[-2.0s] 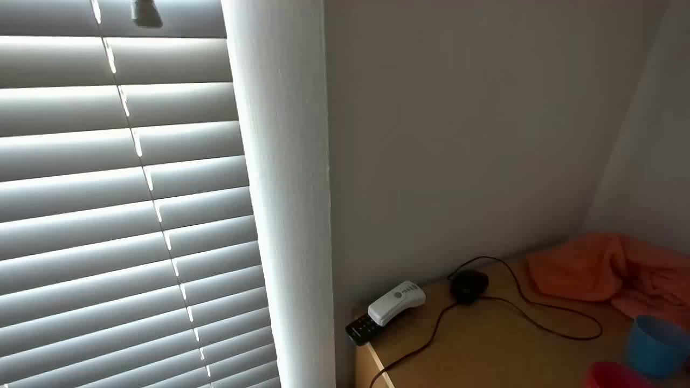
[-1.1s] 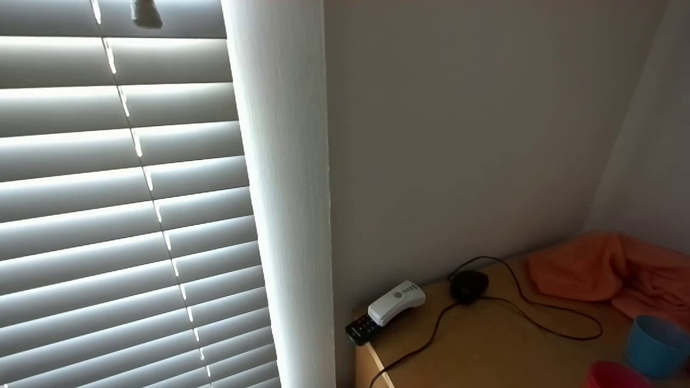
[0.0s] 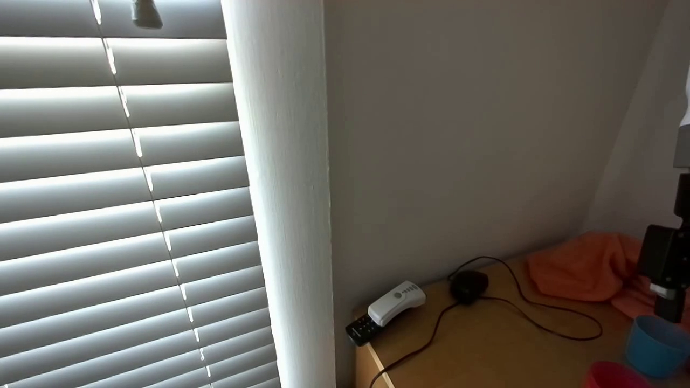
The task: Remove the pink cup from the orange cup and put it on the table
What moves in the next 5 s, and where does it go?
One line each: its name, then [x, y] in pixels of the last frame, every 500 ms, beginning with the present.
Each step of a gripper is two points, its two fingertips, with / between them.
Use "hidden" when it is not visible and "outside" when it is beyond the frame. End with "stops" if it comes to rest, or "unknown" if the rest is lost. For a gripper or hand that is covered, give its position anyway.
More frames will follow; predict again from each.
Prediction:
black robot gripper: [666, 320]/[689, 334] [619, 353]/[688, 366] [609, 368]/[677, 379] [599, 382]/[664, 387] [593, 387]/[654, 387] [595, 387]/[643, 387] [603, 387]/[629, 387] [609, 387]/[617, 387] [606, 387]/[614, 387] stops

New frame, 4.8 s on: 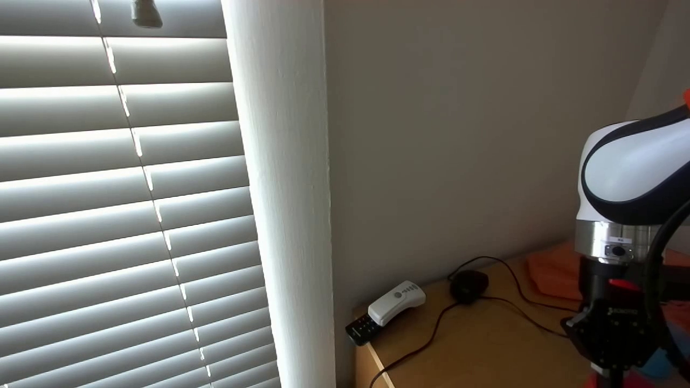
pink cup: [618, 385] [617, 385] [626, 384] [636, 383] [644, 384] [649, 385] [644, 384] [637, 382] [629, 381] stops
black robot gripper: [603, 387]/[611, 387] [603, 387]/[611, 387] [610, 384]/[618, 386] [617, 381]/[626, 384] [623, 383]/[632, 386] [627, 384]/[636, 387] [620, 378]/[629, 381] [614, 374]/[622, 377] [605, 367]/[613, 371] stops

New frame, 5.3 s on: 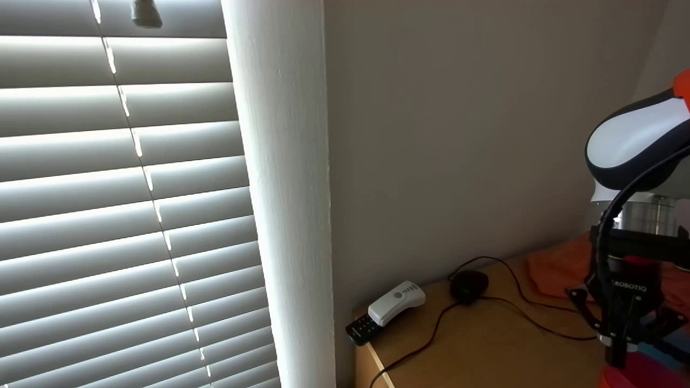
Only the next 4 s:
pink cup: [634, 380] [639, 356] [644, 332] [621, 340] [594, 353] [567, 367] [554, 368] stops
black robot gripper: [609, 365]/[618, 369] [613, 336]/[622, 339] [617, 306]/[627, 309] [595, 314]/[604, 317] [568, 328]/[577, 331] [542, 342]/[549, 345] [530, 343]/[547, 349] [513, 312]/[565, 331] [532, 274]/[602, 296]

